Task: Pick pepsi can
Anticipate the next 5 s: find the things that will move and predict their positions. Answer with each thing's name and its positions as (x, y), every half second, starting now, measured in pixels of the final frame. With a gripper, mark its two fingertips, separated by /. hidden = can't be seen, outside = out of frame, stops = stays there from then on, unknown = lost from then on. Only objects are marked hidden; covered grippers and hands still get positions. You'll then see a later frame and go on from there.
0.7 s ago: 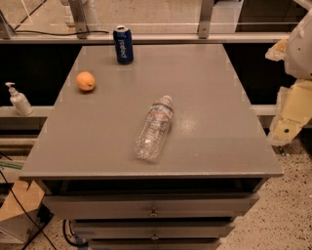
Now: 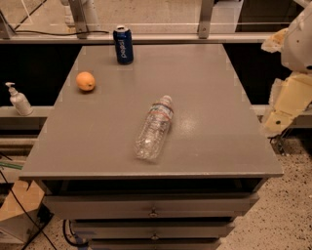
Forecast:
robot gripper: (266, 133)/(263, 47) (242, 120)/(247, 38) (219, 106)/(231, 29) (197, 95)/(214, 24) (176, 90)/(195, 29) (159, 85)/(179, 32) (155, 82)/(175, 34) (151, 80)/(173, 35) (142, 75)/(169, 36) (132, 70)/(162, 37) (126, 66)/(156, 39)

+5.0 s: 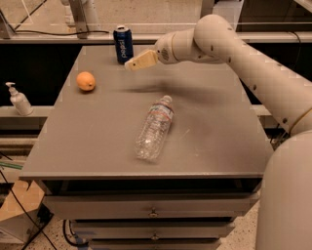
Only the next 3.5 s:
blue Pepsi can: (123, 45) (123, 45) (123, 45) (123, 45) (123, 45) (123, 45) (124, 41) (124, 38)
robot gripper: (126, 66)/(156, 39) (120, 64)/(149, 40) (115, 63)/(143, 40) (111, 61)/(137, 39) (106, 60)/(132, 39) (109, 54)/(124, 42) (113, 47)/(120, 40) (115, 43)/(119, 37)

